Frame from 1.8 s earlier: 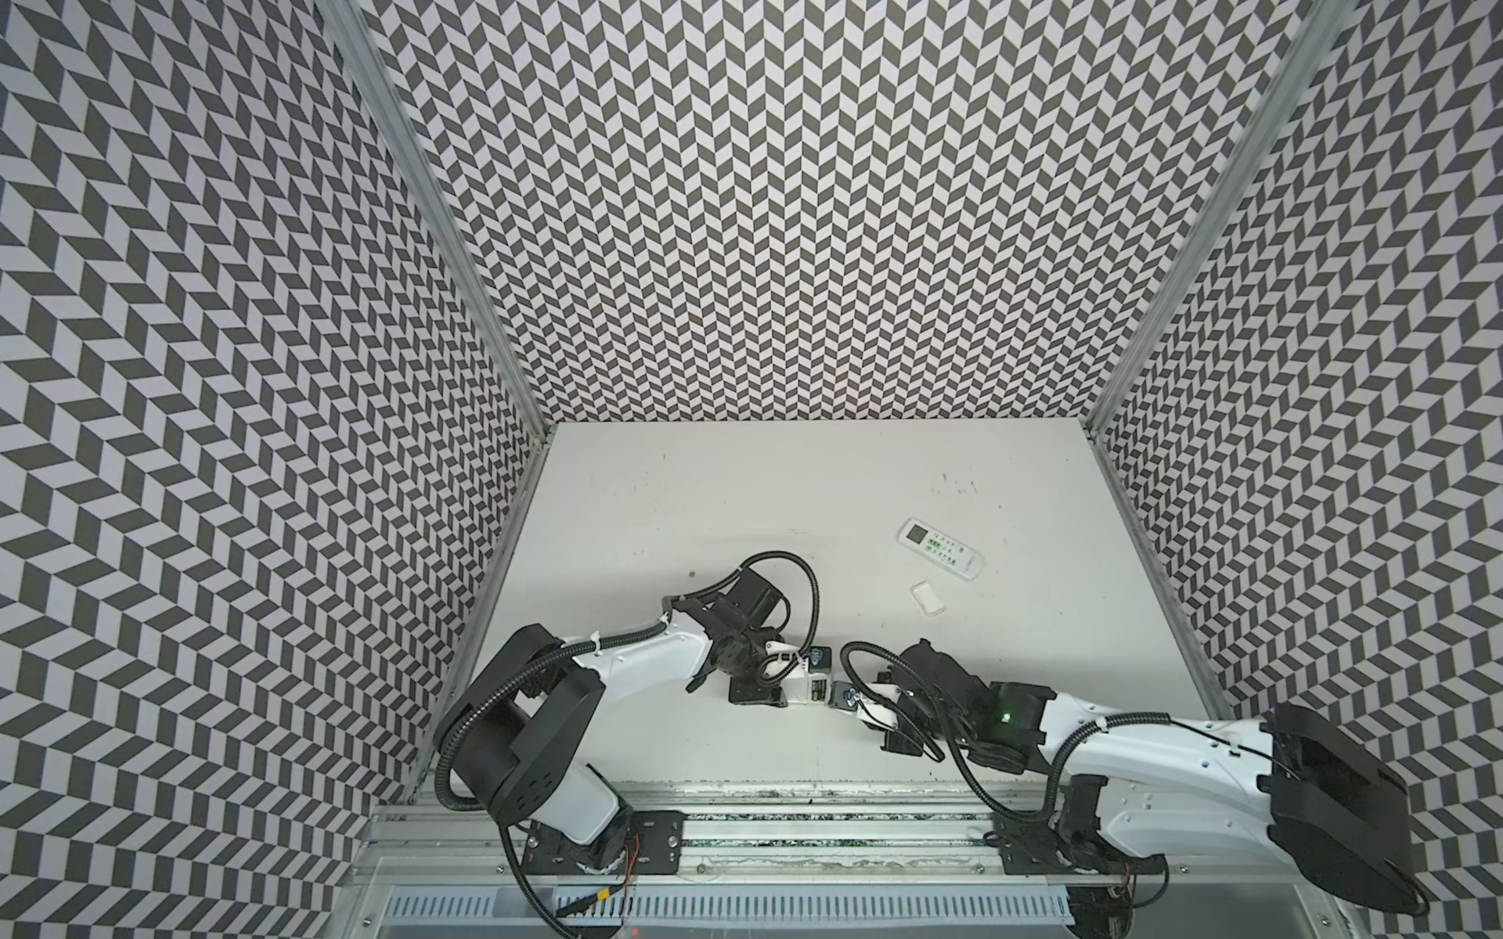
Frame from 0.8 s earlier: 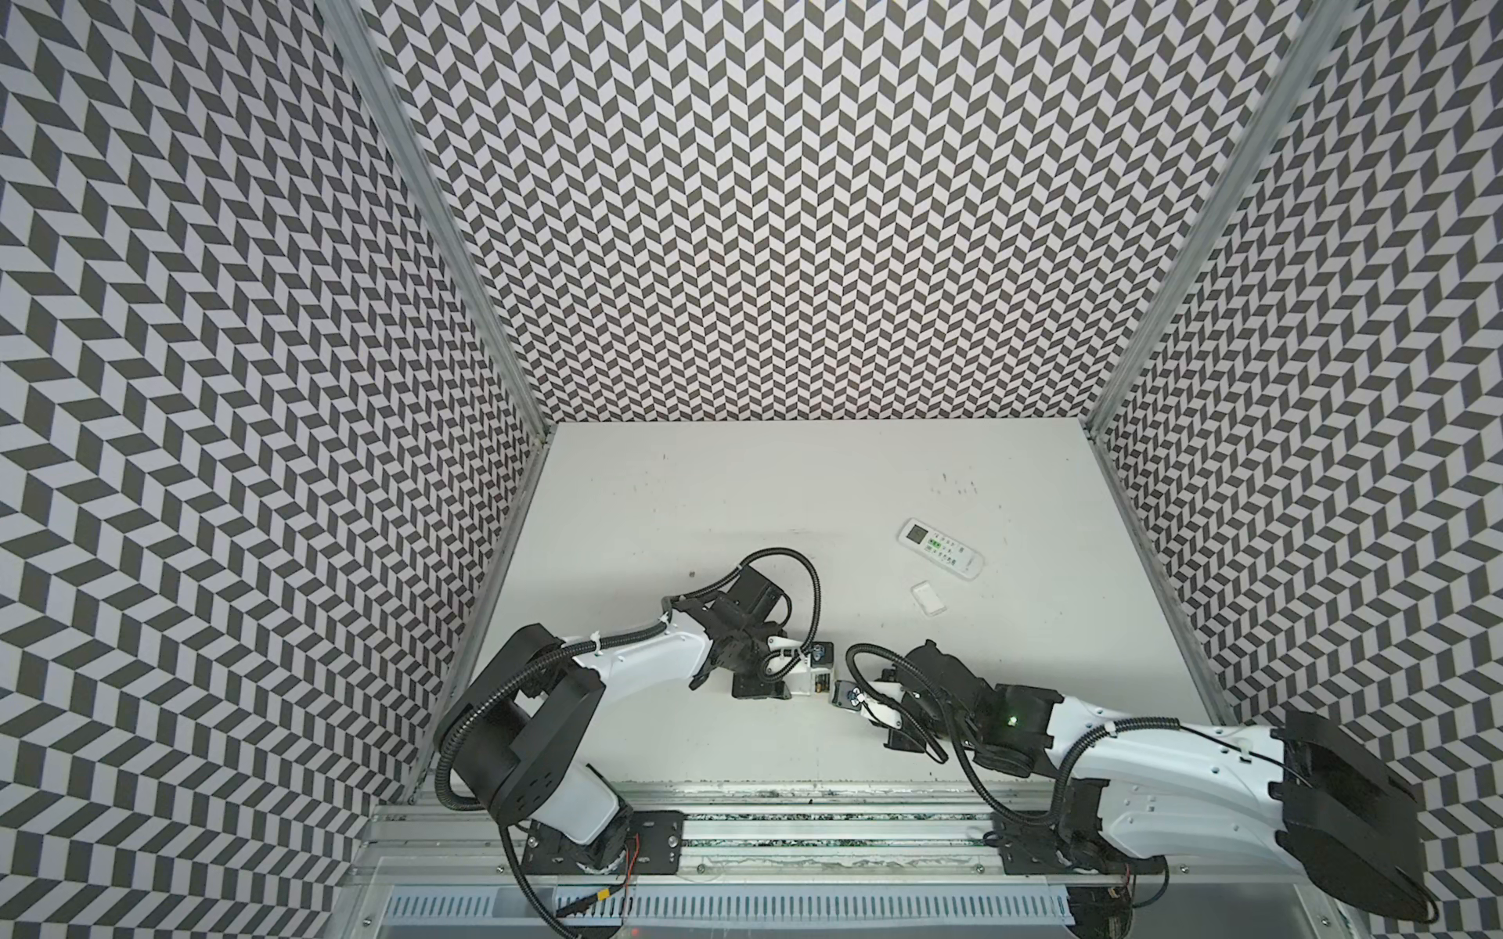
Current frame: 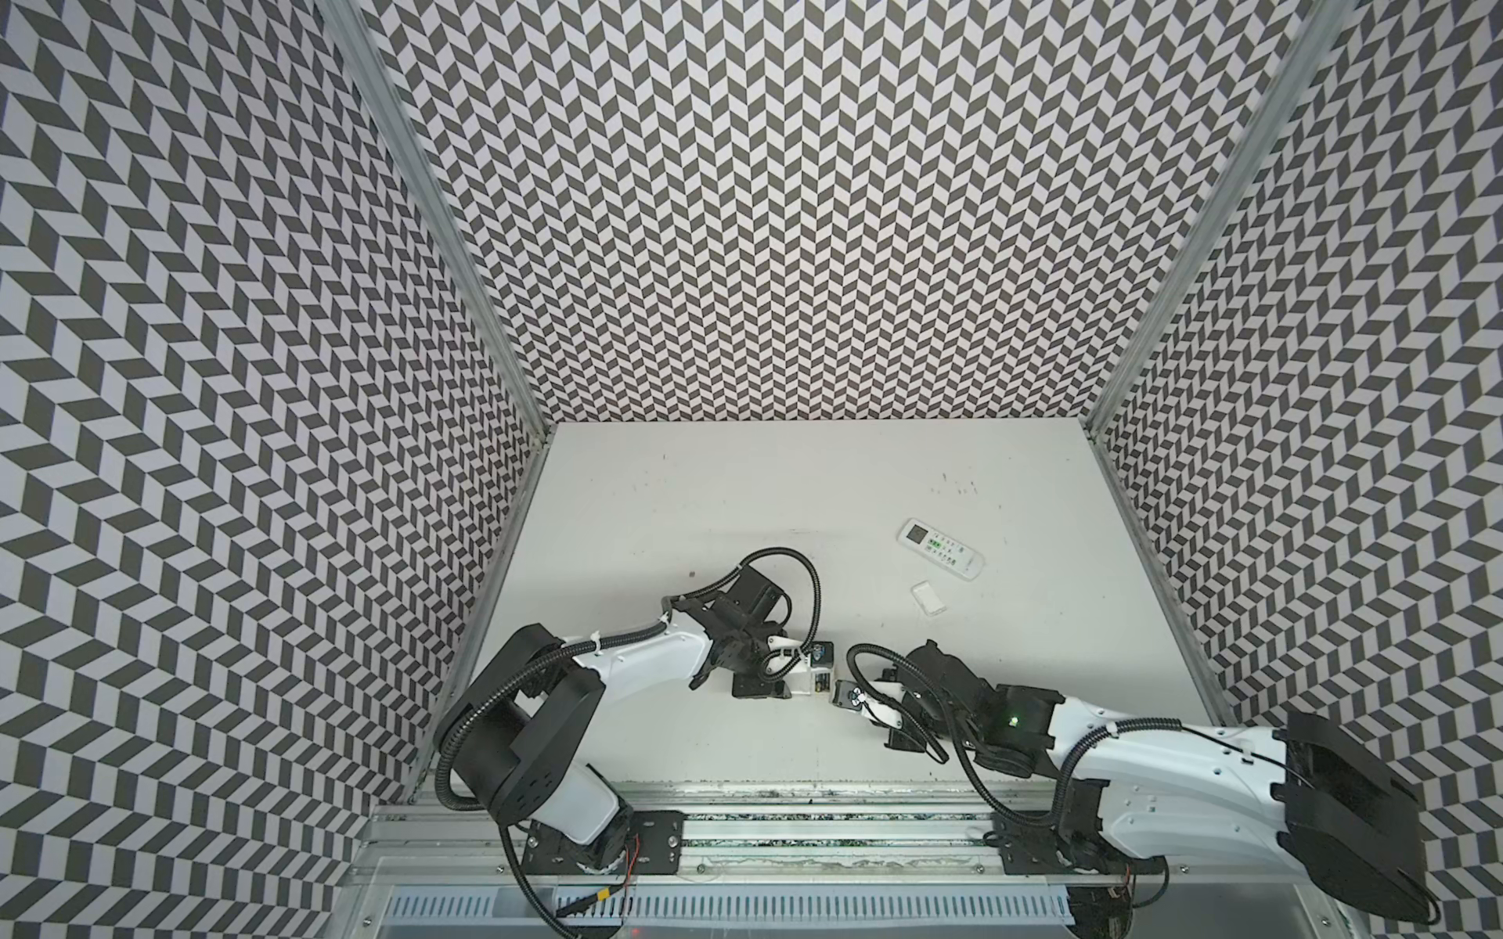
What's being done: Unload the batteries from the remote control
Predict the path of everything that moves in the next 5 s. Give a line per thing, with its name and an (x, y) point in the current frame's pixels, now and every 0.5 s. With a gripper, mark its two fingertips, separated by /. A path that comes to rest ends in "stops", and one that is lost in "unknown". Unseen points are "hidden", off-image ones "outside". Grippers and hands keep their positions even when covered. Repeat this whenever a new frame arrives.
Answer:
white remote with open battery compartment: (787, 681) (787, 681) (786, 682) (784, 688) (784, 690) (784, 690) (784, 688) (785, 678) (763, 608) stops
clear-handled screwdriver: (876, 707) (876, 707) (878, 703) (879, 700) (880, 704) (884, 706) (885, 694) (885, 647) (872, 631) (849, 618) (831, 608)
small black battery: (822, 678) (822, 678) (822, 680) (820, 686) (820, 690) (820, 692) (820, 690) (818, 675) (791, 591) (786, 585) (782, 580)
small black battery: (822, 688) (822, 688) (822, 689) (820, 695) (820, 697) (820, 699) (820, 697) (820, 684) (793, 596) (788, 591) (784, 587)
left gripper: (789, 697)/(789, 662) (789, 697)/(789, 662) (786, 698)/(786, 663) (784, 703)/(784, 667) (782, 709)/(782, 669) (779, 714)/(782, 667) (775, 712)/(780, 667) (780, 697)/(779, 660) (782, 624)/(763, 596) stops
right gripper: (869, 711)/(874, 700) (869, 711)/(874, 700) (871, 708)/(876, 696) (872, 705)/(876, 693) (874, 709)/(878, 697) (877, 711)/(882, 699) (872, 696)/(877, 685) (866, 649)/(870, 640) (851, 633)/(856, 623) (828, 618)/(833, 608) (810, 606)/(815, 596)

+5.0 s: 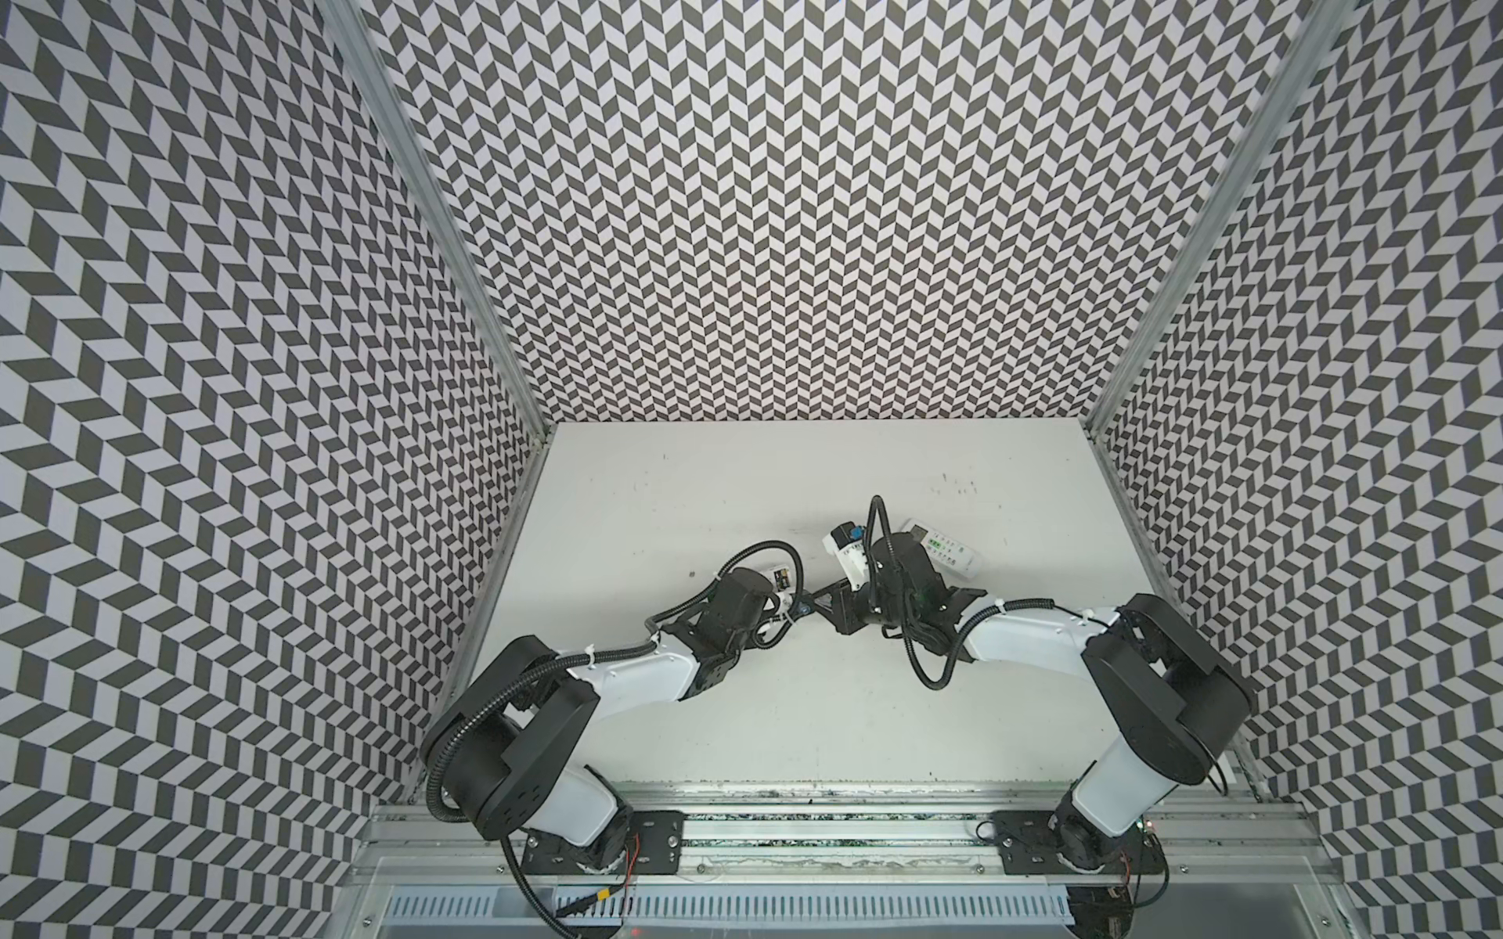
white remote with open battery compartment: (756, 601) (756, 602) (756, 603) (754, 601) (754, 601) (752, 603) (751, 603) (765, 609) (745, 642) (742, 661) (740, 666)
clear-handled screwdriver: (831, 608) (839, 603) (841, 609) (835, 613) (832, 611) (853, 602) (857, 610) (861, 624) (847, 621) (834, 623) (825, 629)
small black battery: (782, 580) (784, 583) (784, 585) (782, 583) (780, 580) (782, 586) (803, 627) stops
small black battery: (784, 587) (783, 588) (782, 589) (780, 587) (778, 585) (777, 585) (777, 585) (790, 598) (773, 633) (770, 654) (770, 659)
left gripper: (775, 617)/(756, 589) (775, 619)/(756, 591) (775, 620)/(756, 592) (773, 618)/(754, 590) (771, 617)/(752, 589) (770, 619)/(751, 591) (770, 620)/(751, 592) (768, 627)/(755, 595) (744, 659)/(732, 628) (736, 678)/(726, 647) (733, 684)/(724, 652)
right gripper: (810, 606)/(815, 596) (819, 601)/(823, 592) (823, 607)/(825, 599) (814, 610)/(819, 601) (813, 607)/(817, 597) (833, 598)/(837, 590) (838, 610)/(841, 603) (842, 628)/(845, 619) (832, 628)/(832, 618) (818, 631)/(818, 623) (808, 636)/(808, 629)

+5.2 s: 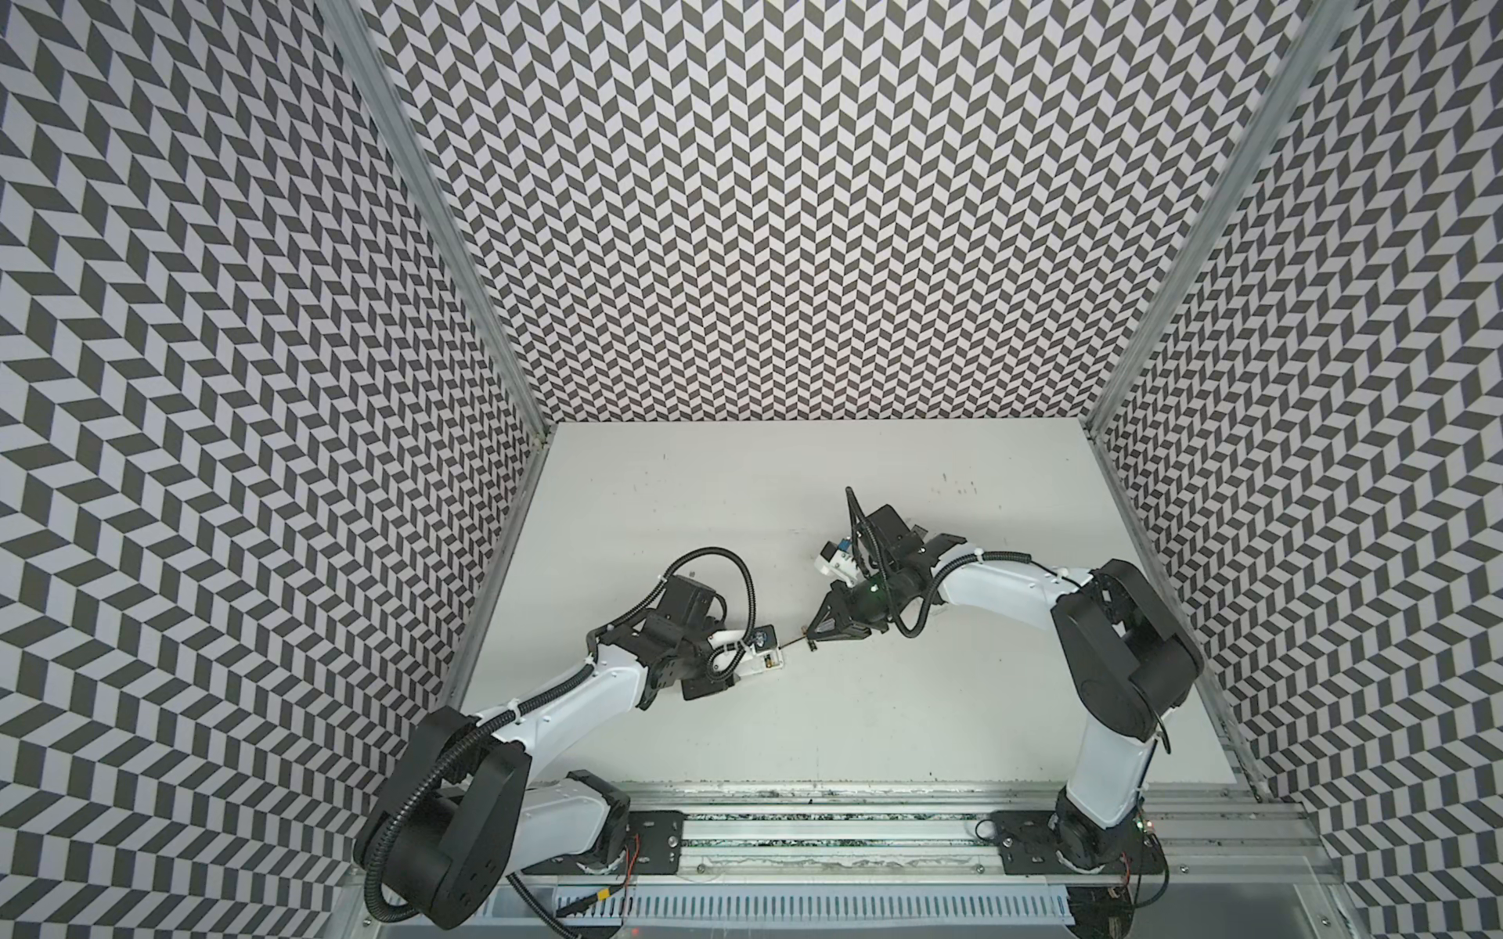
clear-handled screwdriver: (822, 631) (815, 641) (815, 640) (816, 637) (826, 628) (856, 605) (880, 603) (900, 614) (895, 619) (873, 678) (854, 695)
small black battery: (770, 660) (773, 662) (773, 662) (783, 703) (803, 786) (796, 790) stops
left gripper: (733, 685)/(723, 653) (735, 688)/(726, 655) (735, 688)/(726, 655) (735, 688)/(726, 655) (736, 689)/(726, 654) (754, 693)/(741, 648) (769, 702)/(756, 649) (770, 715)/(761, 659) (751, 642)/(721, 614) (710, 590)/(686, 580) (688, 576)/(653, 566)
right gripper: (805, 639)/(805, 631) (798, 648)/(798, 641) (800, 646)/(797, 639) (802, 644)/(800, 637) (810, 635)/(810, 627) (843, 610)/(843, 603) (867, 606)/(867, 599) (884, 617)/(886, 610) (879, 620)/(881, 613) (879, 615)/(877, 604) (916, 619)/(910, 581)

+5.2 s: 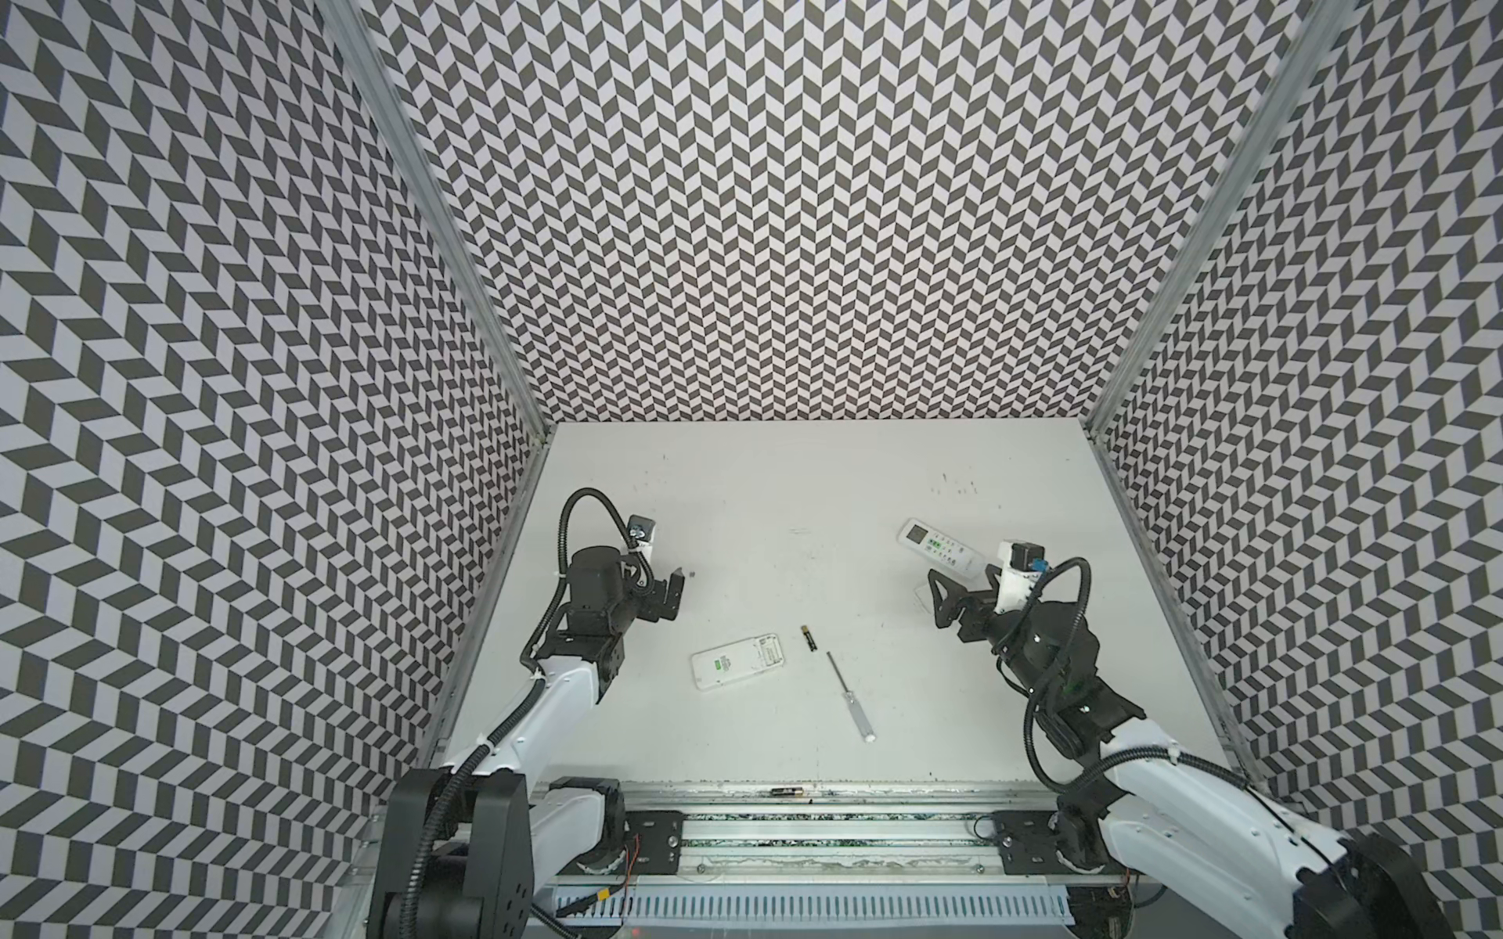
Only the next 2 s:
left gripper: (681, 575)/(643, 563) (678, 556)/(634, 549) (675, 546)/(628, 542) stops
right gripper: (937, 624)/(930, 570) (977, 624)/(991, 569) (995, 616)/(1017, 562) (994, 601)/(1013, 550) (993, 589)/(1010, 540)

